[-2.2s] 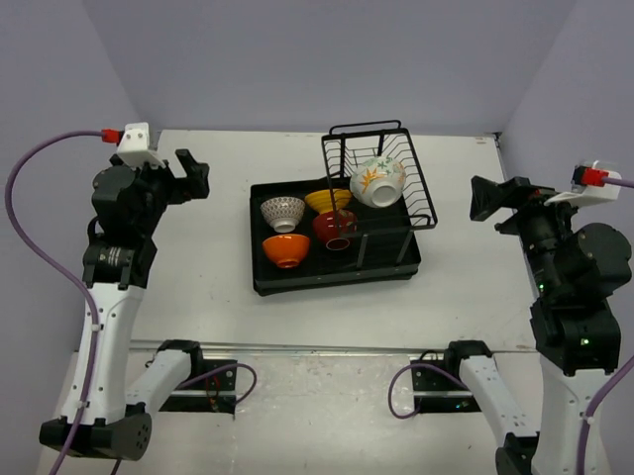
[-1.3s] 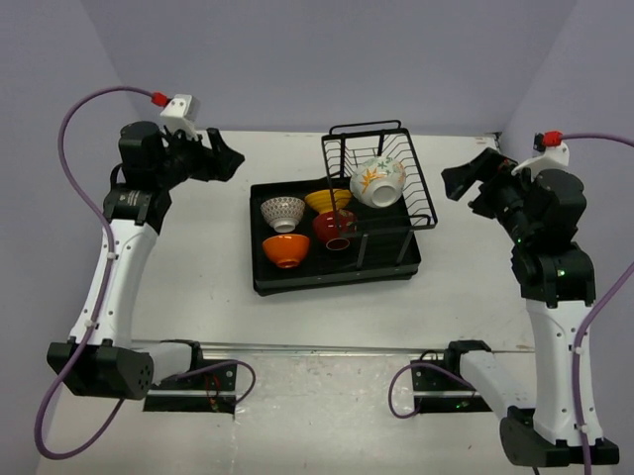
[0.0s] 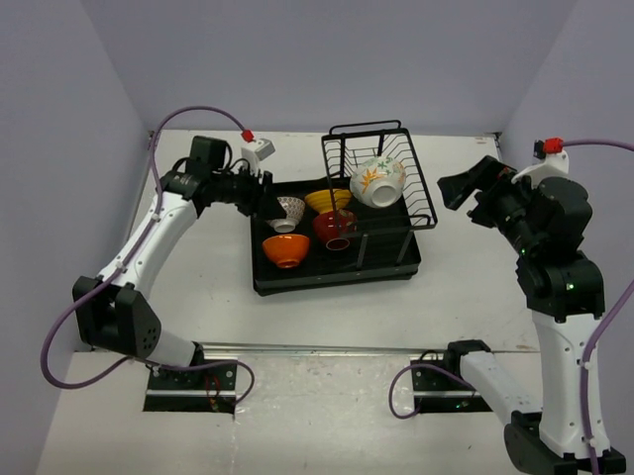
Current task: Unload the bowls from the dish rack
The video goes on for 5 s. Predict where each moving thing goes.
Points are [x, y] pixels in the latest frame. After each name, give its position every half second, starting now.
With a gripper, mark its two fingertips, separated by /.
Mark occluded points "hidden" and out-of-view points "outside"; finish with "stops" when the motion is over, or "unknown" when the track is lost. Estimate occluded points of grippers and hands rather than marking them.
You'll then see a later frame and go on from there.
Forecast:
robot's left gripper: [277, 210]/[286, 215] [286, 229]/[295, 234] [286, 234]/[295, 238] [289, 238]/[296, 242] [292, 238]/[296, 240] [298, 240]/[302, 242] [297, 240]/[302, 242] [288, 235]/[299, 239] [293, 238]/[299, 240] [294, 242]/[299, 242] [297, 246]/[301, 247]
robot's right gripper: [442, 180]/[477, 192] [442, 182]/[476, 194] [444, 184]/[479, 196] [444, 185]/[479, 198] [446, 185]/[481, 199] [445, 188]/[480, 201] [445, 190]/[480, 203] [444, 190]/[479, 203] [443, 196]/[478, 208] stops

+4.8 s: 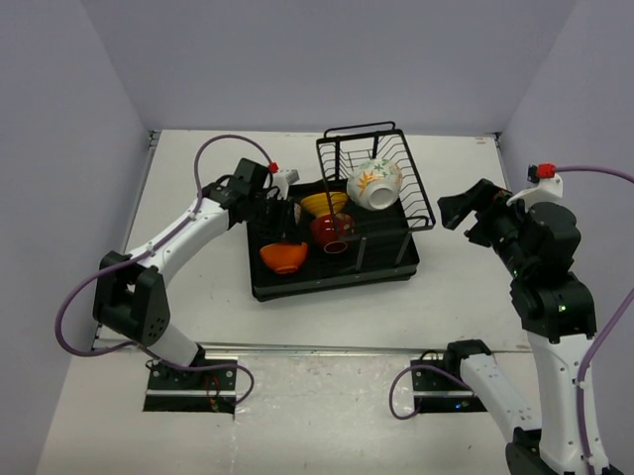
black dish rack: [338, 223] [329, 230] stops
brown-and-white patterned bowl: [278, 218] [269, 227] stops
orange bowl: [283, 257] [274, 267] stops
yellow bowl: [324, 205] [315, 213] stops
dark red bowl: [332, 233] [323, 240] stops
white floral bowl: [373, 184] [364, 193] stops
robot's left gripper: [294, 244]/[299, 244] [296, 258]/[300, 258] [294, 247]/[307, 248] [297, 206]/[312, 208] [269, 189]/[289, 190] [246, 179]/[263, 178] [244, 196]/[260, 194] [254, 192]/[273, 188] [252, 198]/[271, 193] [243, 140]/[265, 136] [239, 140]/[264, 144]
robot's right gripper: [442, 199]/[477, 211] [441, 200]/[476, 212] [441, 200]/[476, 212] [437, 199]/[471, 211] [435, 176]/[472, 185] [417, 173]/[449, 180] [414, 179]/[446, 186] [413, 180]/[445, 187] [414, 187]/[446, 193] [417, 195]/[448, 199] [416, 207]/[448, 210]

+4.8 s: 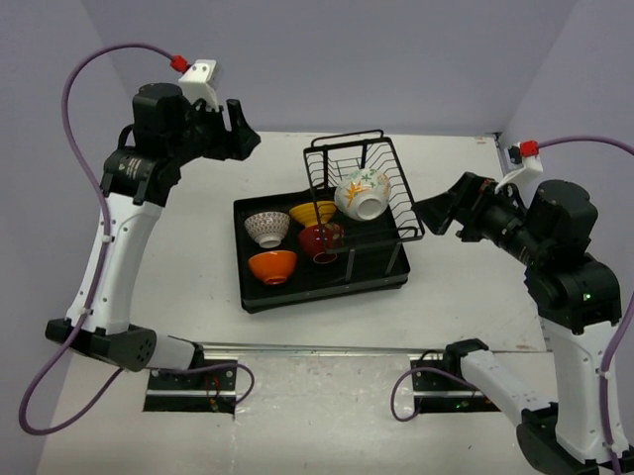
robot's left gripper: [232, 134]/[258, 137] [245, 150]/[265, 156] [244, 168]/[266, 176] [236, 155]/[269, 163] [230, 141]/[265, 149] [205, 152]/[244, 162] [195, 154]/[236, 162] [206, 149]/[245, 149] [217, 148]/[255, 146] [236, 156]/[269, 153] [248, 201]/[276, 197]
robot's right gripper: [415, 204]/[447, 207] [414, 208]/[446, 212] [425, 211]/[462, 215] [441, 200]/[477, 205] [442, 178]/[478, 181] [450, 178]/[489, 176] [455, 182]/[496, 180] [444, 171]/[485, 173] [443, 169]/[483, 170] [436, 187]/[476, 185] [440, 207]/[480, 203]

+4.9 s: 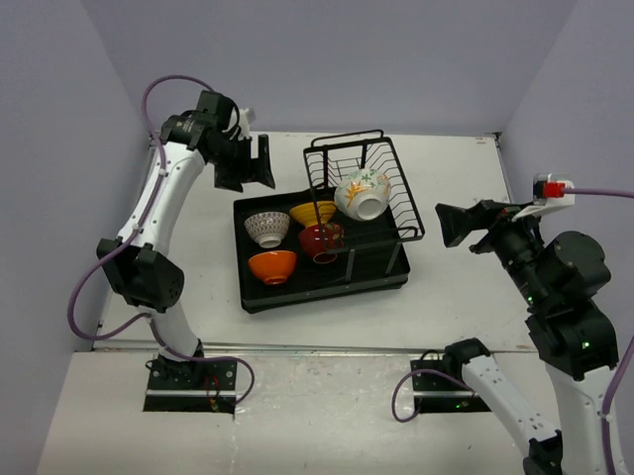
robot's left gripper: [245, 190]/[274, 186] [260, 206]/[286, 199] [256, 170]/[285, 163] [219, 119]/[249, 118] [246, 98]/[273, 96] [250, 69]/[281, 64] [232, 52]/[270, 38] [216, 46]/[254, 24] [212, 39]/[246, 14] [214, 46]/[248, 23] [206, 37]/[239, 13]
robot's right gripper: [440, 203]/[480, 200] [441, 218]/[481, 214] [441, 214]/[481, 212] [463, 193]/[499, 185] [435, 153]/[463, 142] [410, 114]/[435, 100] [352, 76]/[372, 76] [327, 48]/[351, 52] [308, 49]/[330, 44] [300, 51]/[315, 43] [305, 51]/[310, 44]

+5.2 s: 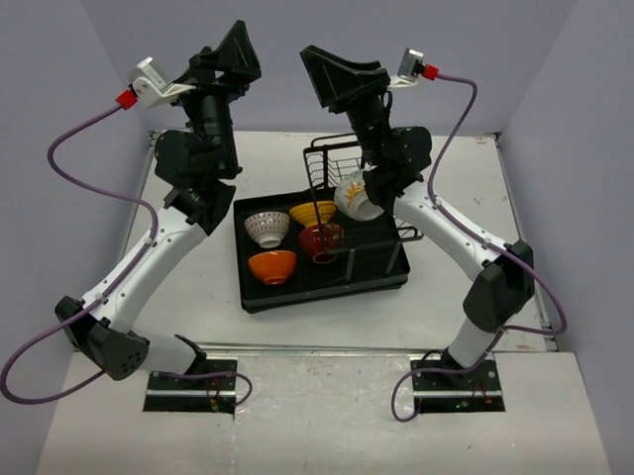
robot's left gripper: [207, 45]/[238, 21] [218, 57]/[249, 33] [229, 74]/[255, 51] [224, 19]/[263, 10] [189, 60]/[236, 78] [190, 118]/[223, 137] [198, 141]/[217, 164] [220, 165]/[232, 186] [253, 200]/[258, 218] [260, 209]/[264, 225] [264, 215]/[267, 227]
robot's right gripper: [305, 52]/[310, 46] [307, 71]/[310, 71] [327, 66]/[332, 63] [324, 52]/[348, 58] [434, 121]/[472, 127] [448, 194]/[490, 205] [447, 207]/[489, 219] [438, 217]/[480, 230] [432, 222]/[474, 234] [434, 226]/[475, 239] [429, 227]/[471, 240]

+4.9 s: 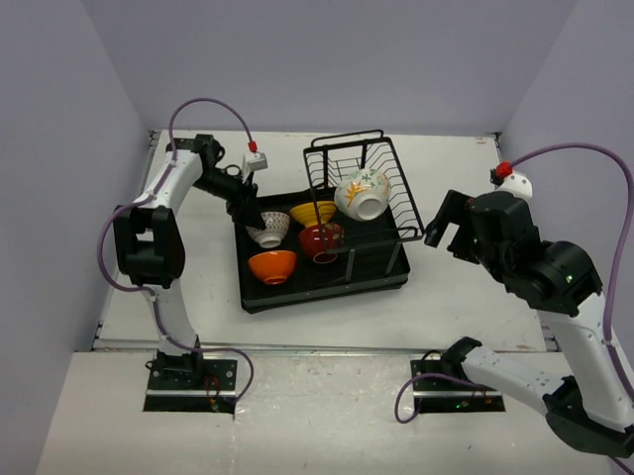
brown-and-white patterned bowl: [267, 229] [267, 229] [267, 230] [267, 229] [271, 214] [267, 224] stops
orange bowl: [272, 266] [272, 266] [272, 266] [272, 266] [267, 252] stops
robot's left gripper: [263, 215]/[266, 227] [270, 220]/[272, 228] [276, 228]/[276, 232] [277, 228]/[278, 230] [279, 209]/[279, 211] [274, 188]/[274, 188] [260, 194]/[262, 197] [244, 191]/[249, 196] [246, 197]/[251, 204] [252, 212]/[258, 219] [257, 218]/[259, 220]
robot's right gripper: [430, 227]/[472, 240] [428, 227]/[470, 240] [428, 231]/[469, 244] [419, 231]/[461, 244] [416, 229]/[458, 241] [416, 228]/[458, 241] [420, 229]/[462, 242] [433, 235]/[474, 250] [431, 238]/[471, 253] [432, 238]/[472, 254] [436, 239]/[476, 256]

